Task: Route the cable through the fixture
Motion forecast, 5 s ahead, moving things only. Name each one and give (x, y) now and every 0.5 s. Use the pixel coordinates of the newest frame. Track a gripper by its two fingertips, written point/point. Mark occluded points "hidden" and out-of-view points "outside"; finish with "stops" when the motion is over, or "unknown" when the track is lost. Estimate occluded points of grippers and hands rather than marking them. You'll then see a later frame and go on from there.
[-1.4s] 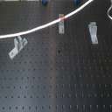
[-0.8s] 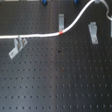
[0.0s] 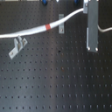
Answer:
white cable with red band: (55, 24) (57, 27) (58, 29) (59, 31) (59, 30) (61, 27) (61, 27) (61, 26) (60, 29) (57, 30) (57, 30)
robot gripper: (85, 13)/(85, 9) (85, 16)/(85, 13) (85, 20)/(84, 17) (83, 20)/(83, 17) (83, 20)/(83, 17) (84, 17)/(84, 14) (84, 15)/(83, 12) (83, 14)/(83, 11) (80, 19)/(80, 16) (78, 22)/(78, 19) (79, 21)/(79, 18)

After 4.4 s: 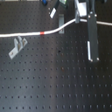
white cable with red band: (57, 30) (57, 30) (58, 28) (59, 26) (61, 24) (59, 29) (58, 32) (57, 33) (57, 35) stops
robot gripper: (78, 22)/(77, 19) (79, 22)/(79, 19) (80, 18)/(80, 15) (82, 15)/(81, 11) (83, 11)/(83, 8) (81, 17)/(81, 14) (81, 22)/(80, 19) (79, 25)/(79, 22) (79, 29)/(78, 26) (78, 31)/(78, 28) (78, 32)/(78, 29)

